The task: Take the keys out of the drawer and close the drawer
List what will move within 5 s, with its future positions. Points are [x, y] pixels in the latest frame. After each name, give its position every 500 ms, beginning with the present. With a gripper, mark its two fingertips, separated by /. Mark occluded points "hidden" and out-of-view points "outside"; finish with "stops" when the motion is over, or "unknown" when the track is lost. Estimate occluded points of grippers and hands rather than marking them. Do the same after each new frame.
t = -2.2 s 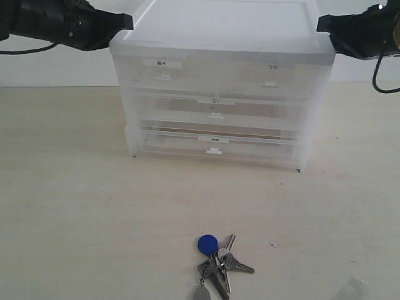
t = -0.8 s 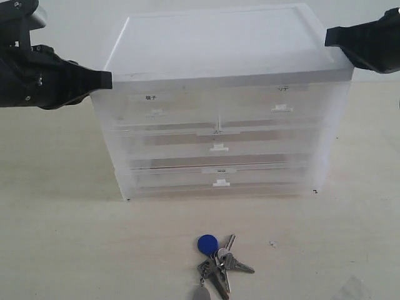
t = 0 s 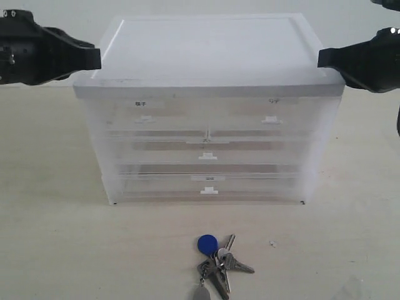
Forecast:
keys with blue fob: [218, 268] [218, 268] [218, 268] [216, 261] [207, 235] [203, 229] stops
robot's left gripper: [92, 51]/[94, 51] [106, 108]/[108, 109] outside [221, 288]/[223, 291] [210, 220]/[212, 222] [235, 176]/[237, 178] [73, 85]/[76, 88] [30, 125]/[32, 128] [37, 137]/[39, 140] [37, 137]/[39, 140] [18, 158]/[20, 161]
robot's right gripper: [327, 73]/[328, 73] [379, 25]/[379, 25] [373, 19]/[374, 19] [366, 22]/[367, 22] [362, 23]/[363, 23] [360, 23]/[360, 23] outside outside outside stops

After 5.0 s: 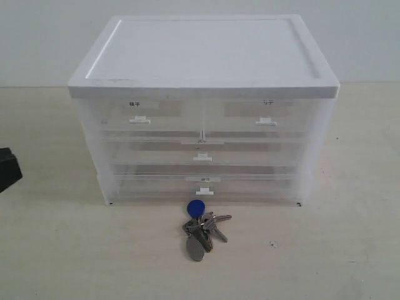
robot's left gripper: [18, 158]/[20, 161] outside outside outside stops

